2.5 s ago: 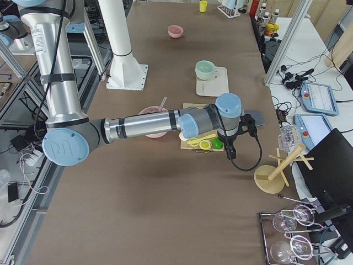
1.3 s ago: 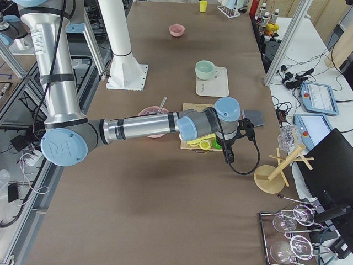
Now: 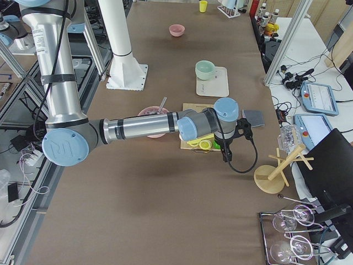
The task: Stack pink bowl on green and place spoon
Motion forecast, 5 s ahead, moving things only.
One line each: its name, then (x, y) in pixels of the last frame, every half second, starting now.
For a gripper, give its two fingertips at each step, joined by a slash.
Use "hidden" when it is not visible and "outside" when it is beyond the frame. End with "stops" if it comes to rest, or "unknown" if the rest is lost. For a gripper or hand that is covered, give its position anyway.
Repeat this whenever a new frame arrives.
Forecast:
small pink bowl: (176, 30) (176, 30) (176, 30) (176, 30) (176, 30) (176, 30) (176, 30) (179, 31) (186, 34) (192, 36) (203, 46)
left gripper: outside outside outside outside (195, 9)/(194, 7) (188, 16)/(189, 14) (181, 24)/(183, 21) (179, 29)/(182, 26) (186, 31)/(188, 29) (193, 34)/(194, 32) (202, 43)/(203, 41)
right gripper: (226, 162)/(229, 160) (226, 162)/(229, 160) (225, 161)/(228, 160) (223, 158)/(226, 156) (220, 154)/(223, 152) (217, 146)/(220, 144) (215, 138)/(217, 135) (212, 131)/(214, 129) (209, 128)/(211, 125) (207, 125)/(208, 122) (201, 123)/(202, 120)

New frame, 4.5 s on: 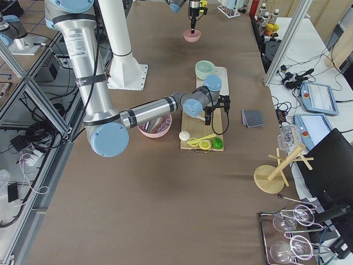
small pink bowl: (192, 36) (203, 45) (210, 54) (208, 58) (206, 62) (205, 65) stops
white spoon: (198, 117) (198, 117) (198, 117) (198, 117) (198, 117) (199, 115) (201, 110) (204, 83) (207, 61) (208, 65) (209, 68)
left gripper: (192, 33)/(194, 31) (202, 42)/(203, 40) (208, 50)/(209, 47) (207, 53)/(208, 51) (205, 57)/(206, 55) (204, 58)/(205, 56) (205, 56)/(206, 54) (202, 40)/(203, 37) (199, 24)/(200, 22) (198, 19)/(199, 17) (196, 13)/(197, 11)
right gripper: (207, 125)/(208, 122) (201, 123)/(203, 120) (197, 122)/(199, 118) (197, 122)/(198, 119) (197, 122)/(198, 120) (198, 120)/(199, 118) (202, 113)/(203, 111) (204, 86)/(205, 84) (207, 68)/(208, 66) (213, 92)/(214, 89) (220, 116)/(221, 113)

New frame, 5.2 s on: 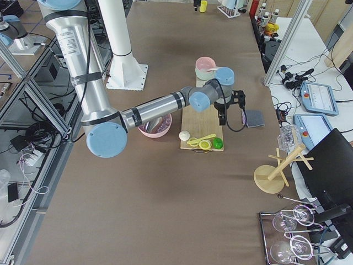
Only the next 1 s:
right gripper: (222, 125)/(223, 123) (219, 145)/(221, 143) (216, 165)/(220, 163)

